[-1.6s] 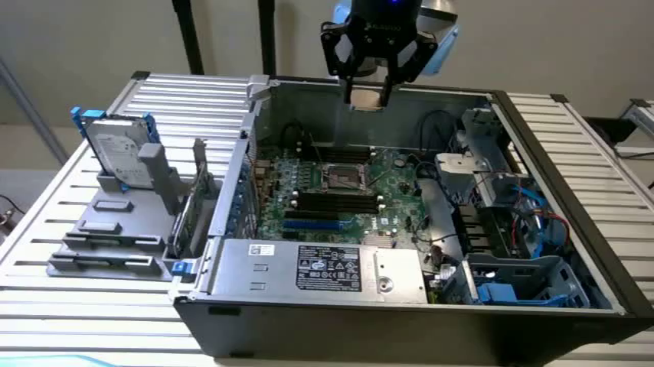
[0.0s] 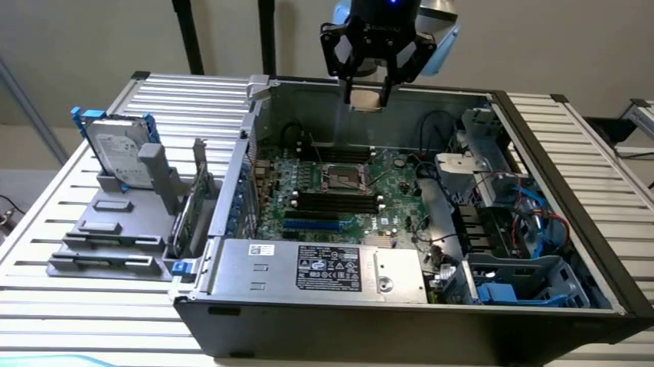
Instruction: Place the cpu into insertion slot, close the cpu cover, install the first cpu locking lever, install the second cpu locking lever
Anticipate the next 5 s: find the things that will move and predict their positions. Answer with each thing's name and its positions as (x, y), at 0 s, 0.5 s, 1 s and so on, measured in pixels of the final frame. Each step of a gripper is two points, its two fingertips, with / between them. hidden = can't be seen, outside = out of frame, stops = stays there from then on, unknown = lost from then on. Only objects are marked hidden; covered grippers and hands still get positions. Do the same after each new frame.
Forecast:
gripper: (380, 102)/(349, 99) (378, 102)/(347, 99) (375, 102)/(345, 100) (372, 102)/(343, 100) (370, 105)/(342, 103) (369, 108)/(341, 106) (369, 109)/(342, 106) stops

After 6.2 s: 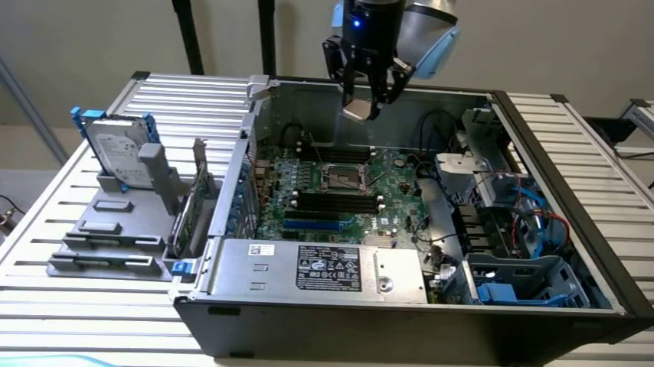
silver CPU chip: (358, 110) (357, 112) (357, 115) (357, 117) (356, 120) (356, 122) (356, 124) (356, 127) (356, 129) stops
gripper: (372, 117)/(348, 106) (371, 119)/(350, 108) (371, 122)/(351, 110) (370, 125)/(352, 112) (369, 128)/(352, 114) (368, 131)/(353, 117) (366, 134)/(354, 119) (365, 137)/(355, 121) (364, 139)/(356, 123) (362, 142)/(357, 126) (360, 144)/(357, 128)

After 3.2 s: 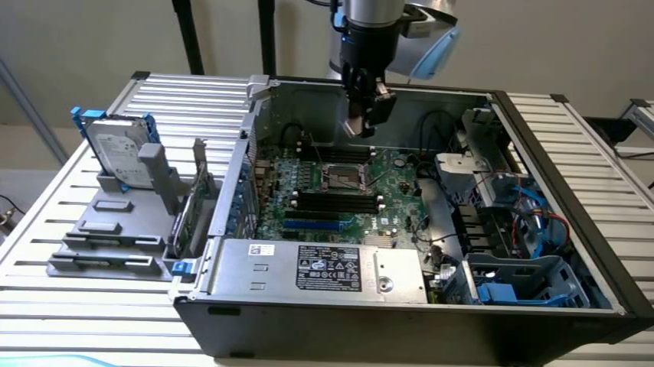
silver CPU chip: (356, 125) (356, 128) (356, 130) (356, 132) (356, 135) (354, 138) (353, 141) (351, 144) (348, 149) (348, 152) (347, 157)
gripper: (366, 135)/(355, 120) (365, 138)/(356, 122) (363, 140)/(356, 124) (361, 143)/(357, 127) (360, 145)/(357, 128) (358, 147)/(357, 131) (357, 152)/(356, 135) (353, 156)/(351, 139) (351, 160)/(349, 143) (351, 164)/(349, 147) (350, 168)/(348, 151)

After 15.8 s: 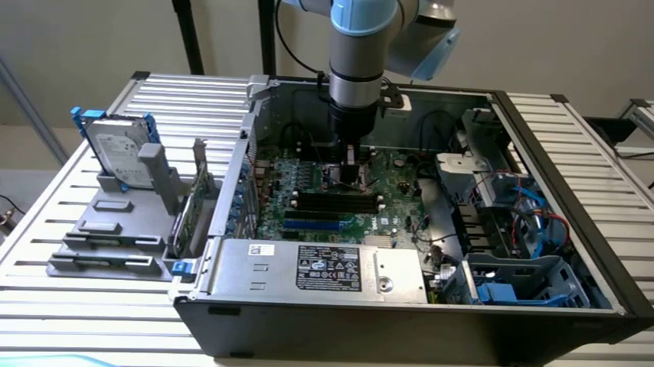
gripper: (345, 189)/(344, 172) (345, 189)/(344, 172) (345, 189)/(344, 171) (345, 188)/(344, 169) (345, 184)/(344, 164) (341, 179)/(340, 164) (330, 174)/(330, 167) (325, 170)/(325, 169) stops

